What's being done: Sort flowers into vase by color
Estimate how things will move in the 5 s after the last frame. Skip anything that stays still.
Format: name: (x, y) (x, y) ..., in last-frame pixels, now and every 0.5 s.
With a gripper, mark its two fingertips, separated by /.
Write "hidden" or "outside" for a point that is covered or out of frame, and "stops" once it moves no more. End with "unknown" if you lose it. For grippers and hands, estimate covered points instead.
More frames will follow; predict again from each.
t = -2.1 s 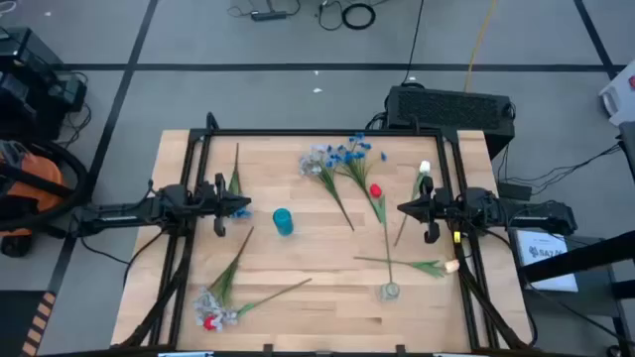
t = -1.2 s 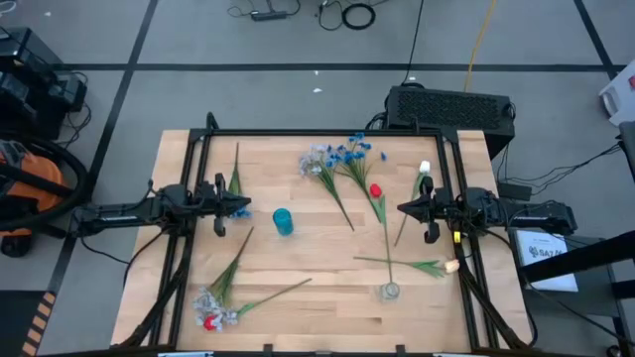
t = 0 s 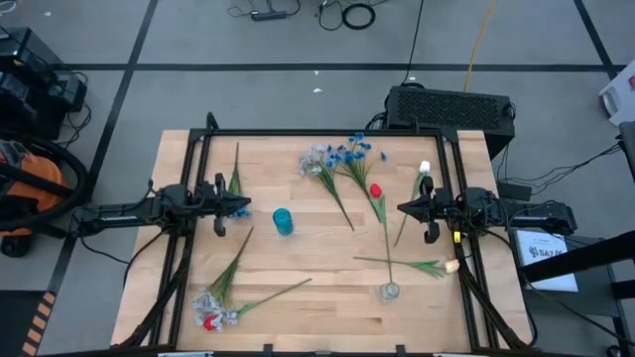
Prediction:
blue flower bunch: (356, 169) (356, 169) (356, 169) (356, 169) (356, 169) (356, 169) (356, 169) (351, 164) (354, 135) (374, 150) (395, 204)
robot's right gripper: (397, 208)/(397, 208) (395, 208)/(395, 208) (379, 179)/(379, 179) (363, 160)/(363, 160) (378, 167)/(380, 166) (369, 175)/(379, 170) (360, 183)/(369, 176) (352, 173)/(353, 172) (360, 153)/(360, 153) (375, 170)/(375, 169) (386, 229)/(386, 229)

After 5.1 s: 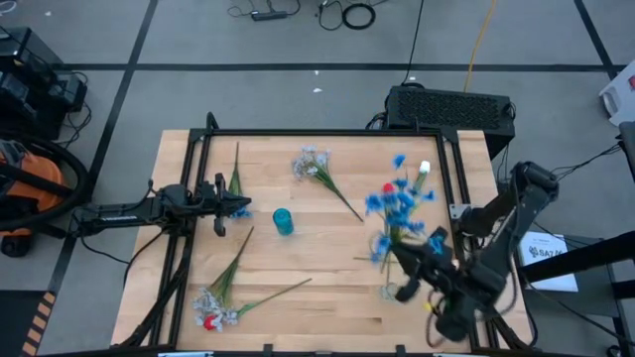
blue flower bunch: (399, 216) (408, 251) (407, 246) (396, 258) (395, 273) (394, 284) (392, 282) stops
robot's right gripper: (390, 240)/(390, 240) (402, 270)/(402, 269) (400, 264)/(400, 264) (394, 277)/(394, 275) (393, 280)/(393, 279) (397, 298)/(397, 289) (425, 287)/(425, 278) (416, 235)/(416, 235) (384, 194)/(384, 194) (366, 177)/(366, 177) (368, 170)/(368, 170)

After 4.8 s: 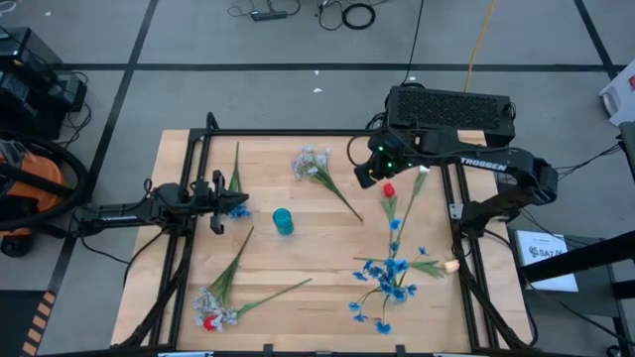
robot's left gripper: (249, 197)/(249, 197) (248, 197)/(248, 197) (248, 197)/(248, 197) (243, 192)/(243, 192) (249, 200)/(249, 200) (257, 225)/(257, 225) (241, 241)/(241, 241) (240, 245)/(237, 245) (241, 249)/(234, 247) (244, 265)/(236, 263) (242, 264)/(234, 261)

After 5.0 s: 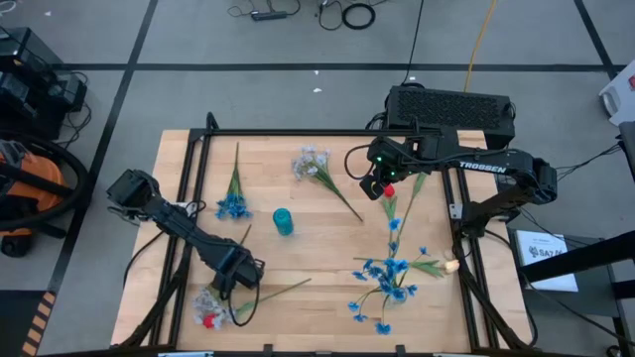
pale lavender flower bunch: (218, 291) (218, 288) (220, 289) (232, 287) (247, 261) (251, 211) (254, 161) (240, 151) (242, 163) (254, 173) (254, 178)
red tulip: (250, 304) (250, 304) (250, 304) (261, 306) (275, 306) stops
robot's left gripper: (242, 264)/(234, 261) (241, 258)/(234, 255) (239, 264)/(232, 261) (234, 261)/(233, 261) (225, 248)/(224, 248) (225, 228)/(225, 228) (256, 167)/(256, 168) (276, 164)/(276, 165) (273, 188)/(273, 188) (276, 194)/(276, 195) (275, 198)/(275, 198)
robot's right gripper: (375, 177)/(375, 177) (374, 177)/(374, 177) (373, 176)/(373, 176) (372, 175)/(372, 175) (368, 174)/(368, 174) (374, 184)/(374, 184) (373, 181)/(373, 181) (363, 181)/(363, 181) stops

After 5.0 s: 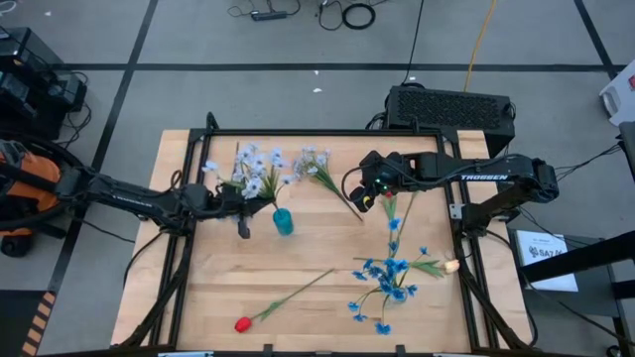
pale lavender flower bunch: (254, 178) (255, 183) (260, 189) (262, 189) (267, 189) stops
pale lavender flower bunch: (320, 175) (320, 175) (320, 175) (320, 175) (320, 175) (320, 175) (320, 175) (320, 175) (320, 176) (320, 170) (323, 150)
robot's left gripper: (275, 198)/(275, 198) (274, 201)/(274, 203) (275, 207)/(275, 210) (275, 209)/(275, 212) (275, 203)/(275, 217) (263, 203)/(263, 218) (237, 201)/(241, 212) (232, 195)/(237, 206) (231, 191)/(237, 201) (231, 191)/(237, 201) (232, 196)/(237, 206)
robot's right gripper: (361, 183)/(361, 183) (357, 183)/(357, 183) (349, 185)/(349, 185) (334, 173)/(334, 173) (334, 173)/(334, 173) (334, 167)/(334, 167) (325, 171)/(325, 171) (328, 181)/(331, 177) (322, 185)/(329, 175) (328, 189)/(329, 187) (329, 164)/(329, 164)

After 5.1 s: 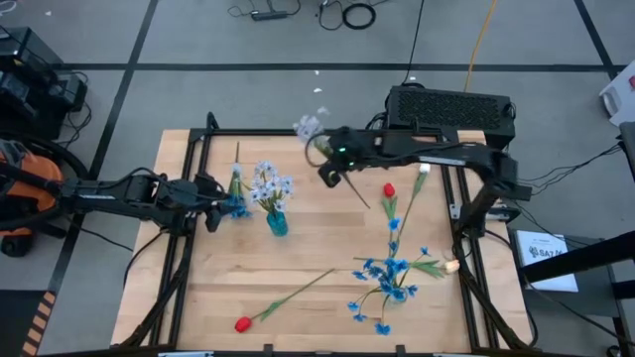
pale lavender flower bunch: (323, 148) (328, 161) (307, 185) (294, 211) (282, 206) (273, 200) (264, 202) stops
robot's right gripper: (331, 161)/(331, 161) (343, 174)/(343, 174) (310, 197)/(310, 196) (277, 205)/(277, 205) (270, 202)/(270, 202) (268, 203)/(268, 203) (269, 207)/(269, 207) (266, 211)/(266, 210) (271, 217)/(273, 208) (298, 216)/(301, 203) (347, 186)/(353, 183)

